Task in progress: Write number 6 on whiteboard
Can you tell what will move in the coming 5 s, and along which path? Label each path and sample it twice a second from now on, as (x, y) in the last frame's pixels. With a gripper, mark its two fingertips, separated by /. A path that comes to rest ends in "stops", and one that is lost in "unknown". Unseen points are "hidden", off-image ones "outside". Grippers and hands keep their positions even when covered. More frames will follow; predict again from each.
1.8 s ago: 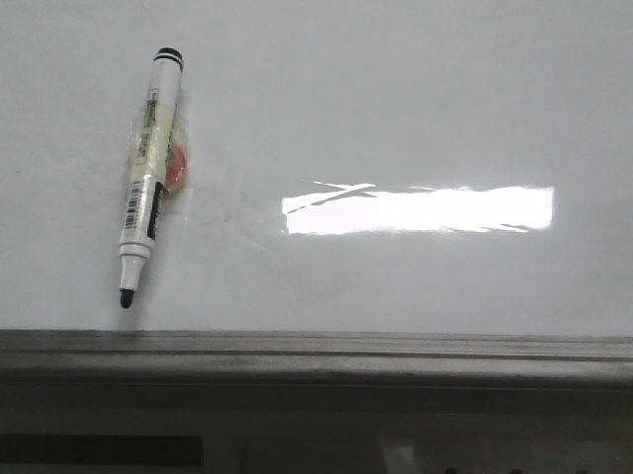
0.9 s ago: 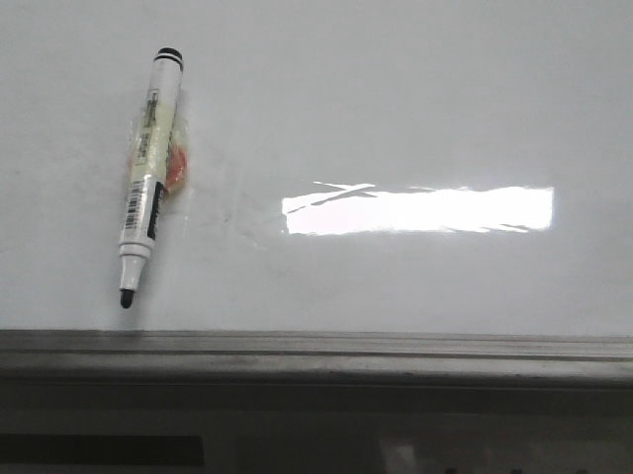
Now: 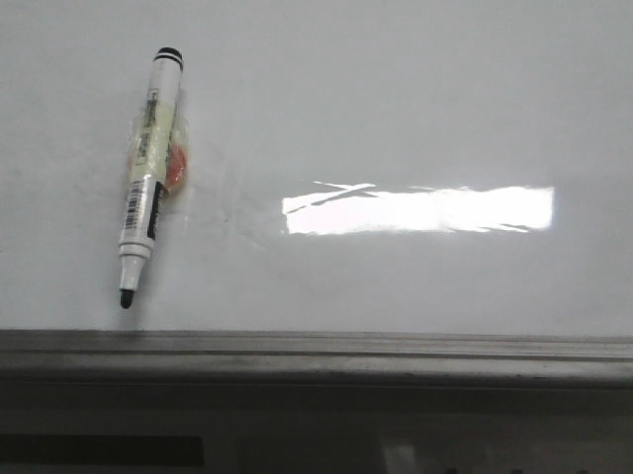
white marker with taped red magnet: (149, 176) (149, 176) (149, 176) (149, 176) (149, 176) (144, 175) (203, 149) (281, 134) (312, 142) (317, 145) (318, 135)
left gripper: outside outside outside outside (154, 229)/(133, 212) (157, 221)/(133, 205) (211, 205)/(184, 186) (281, 203)/(250, 169) (308, 217)/(274, 167) (312, 227)/(277, 170) outside
right gripper: outside outside outside outside outside outside outside (364, 41)/(449, 55) (354, 58)/(420, 69) (342, 73)/(389, 82) (338, 69)/(382, 80)

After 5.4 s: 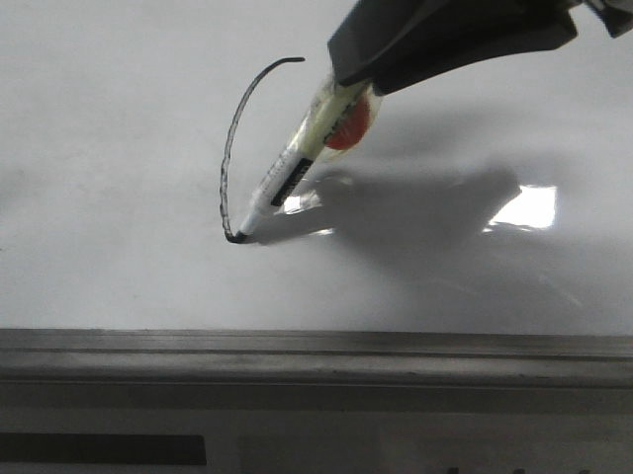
white marker with taped red magnet: (318, 126) (284, 80) (237, 67) (173, 102) (118, 128) (111, 125) stops
left gripper: outside outside (241, 137)/(183, 81) (187, 157)/(125, 70) (142, 170)/(74, 57) (61, 96)/(70, 20) outside outside outside outside outside
right gripper: (334, 65)/(376, 79) outside outside outside (362, 16)/(405, 0) outside outside outside outside outside outside

